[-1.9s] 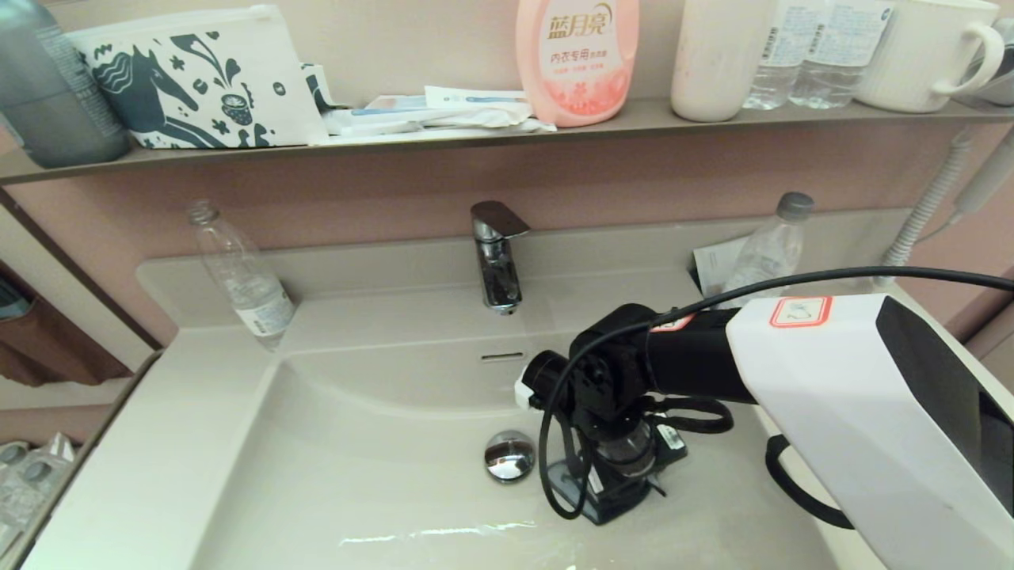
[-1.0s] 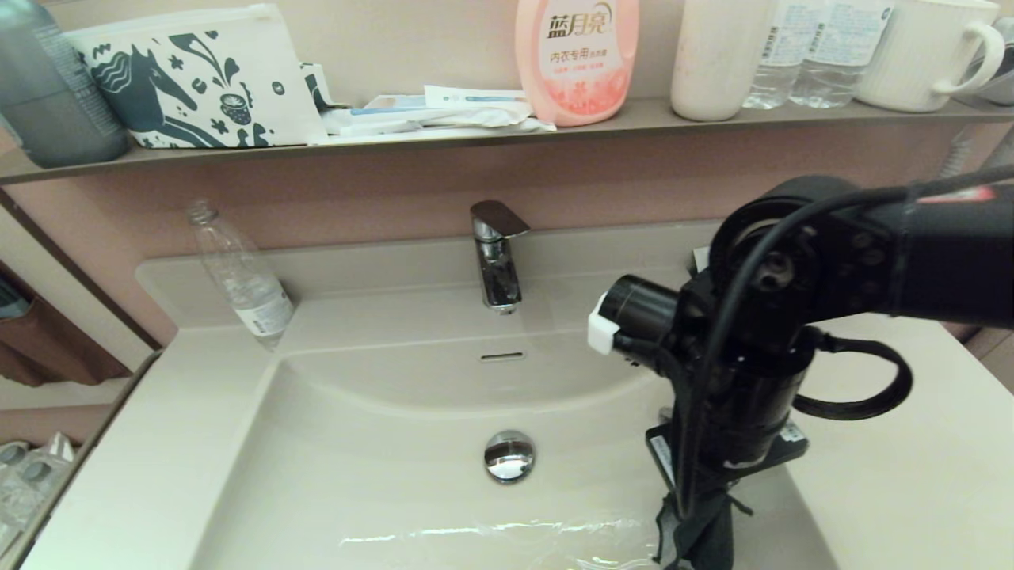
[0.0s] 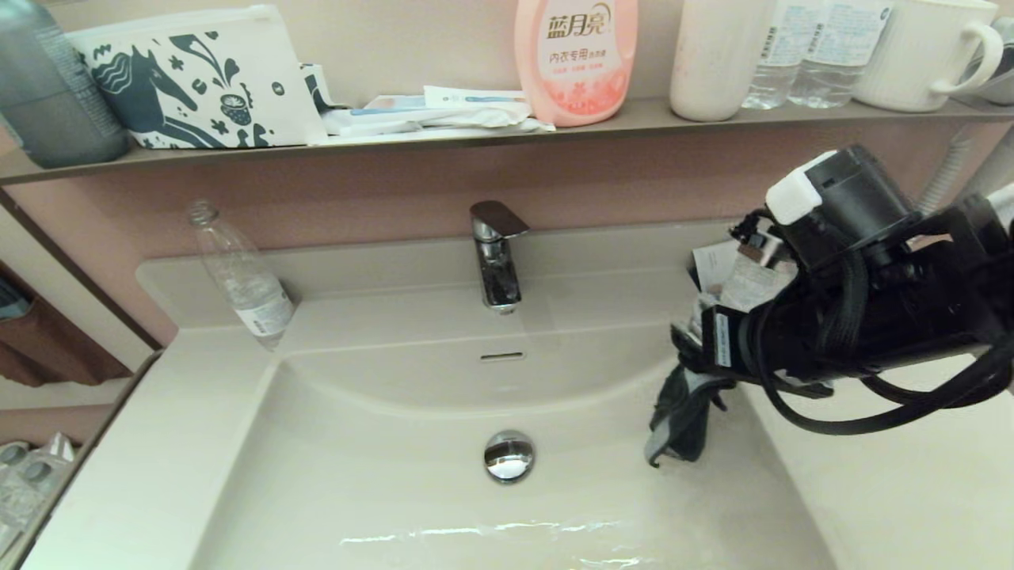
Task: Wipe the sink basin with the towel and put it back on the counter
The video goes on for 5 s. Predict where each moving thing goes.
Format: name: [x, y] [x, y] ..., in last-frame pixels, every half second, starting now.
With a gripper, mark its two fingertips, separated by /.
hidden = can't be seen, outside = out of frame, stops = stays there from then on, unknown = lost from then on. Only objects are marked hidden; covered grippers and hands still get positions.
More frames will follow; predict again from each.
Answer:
dark grey towel: [684, 397] [589, 326] [593, 310] [620, 307] [623, 309] [587, 318] [551, 326] [605, 346] [658, 366] [718, 385] [868, 393]
robot's right gripper: [684, 365]/[692, 367] [574, 295]/[580, 297] [548, 295]/[554, 295] [584, 299]/[590, 298] [656, 300]/[662, 299] [599, 306]/[605, 305] [544, 320]/[550, 318] [586, 317]/[591, 316] [661, 314]/[667, 314] [715, 351]/[723, 351] [873, 358]/[883, 360]

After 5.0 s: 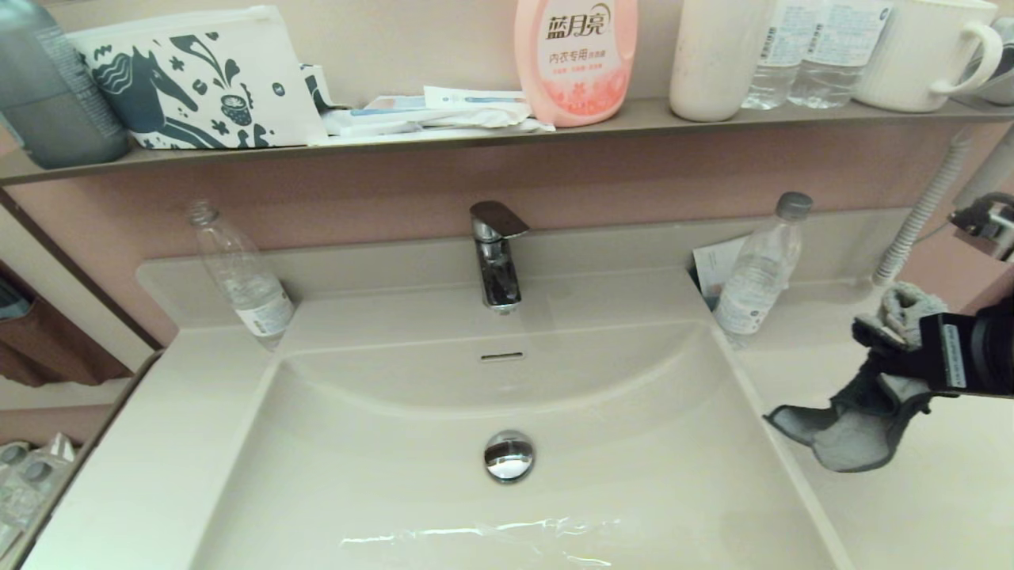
dark grey towel: [868, 393] [941, 415] [938, 488] [917, 461] [892, 420] [830, 406] [825, 445] [909, 505] [976, 489] [944, 432] [897, 409]
robot's right gripper: [873, 358]/[883, 360] [946, 379]/[957, 381] [938, 458]/[949, 461] [903, 485]/[913, 488] [868, 419]/[877, 421] [802, 396]/[811, 398] [803, 451]/[812, 453] [903, 497]/[914, 499] [975, 482]/[987, 485] [933, 411]/[943, 413] [817, 375]/[826, 378]

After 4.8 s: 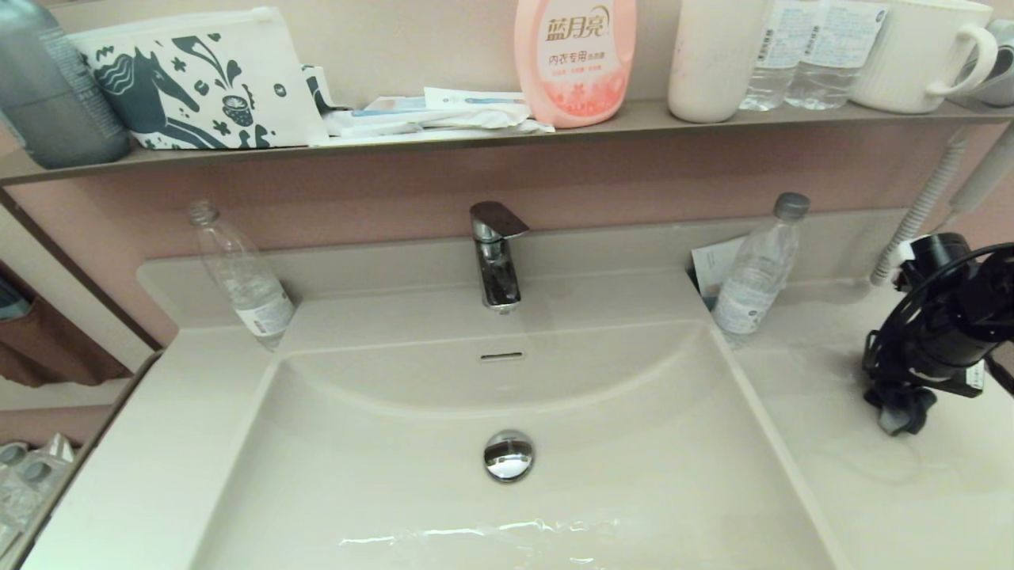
dark grey towel: [898, 396] [894, 428] [890, 460] [885, 488] [868, 464] [852, 440] [859, 434] [929, 475] [990, 511] [989, 496] [989, 496]
robot's right gripper: [868, 382]/[877, 385] [774, 391]/[782, 393] [809, 439]/[819, 441] [912, 474]/[924, 476] [971, 475]/[984, 477] [922, 402]/[932, 404] [842, 386]/[852, 389] [981, 375]/[994, 379] outside outside outside

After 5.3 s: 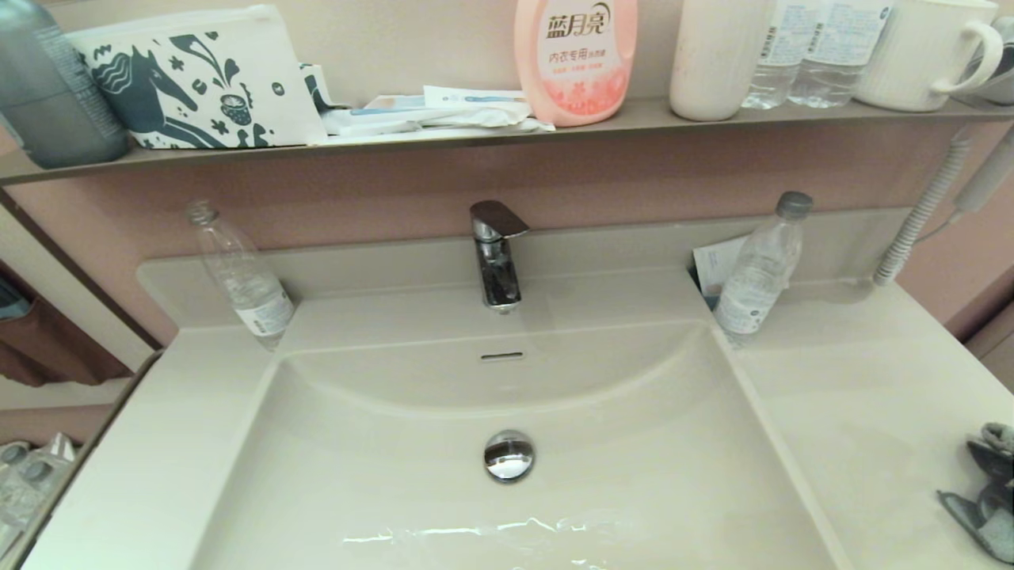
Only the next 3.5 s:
robot's right gripper: outside [997, 446]/[999, 447] outside outside outside outside outside outside

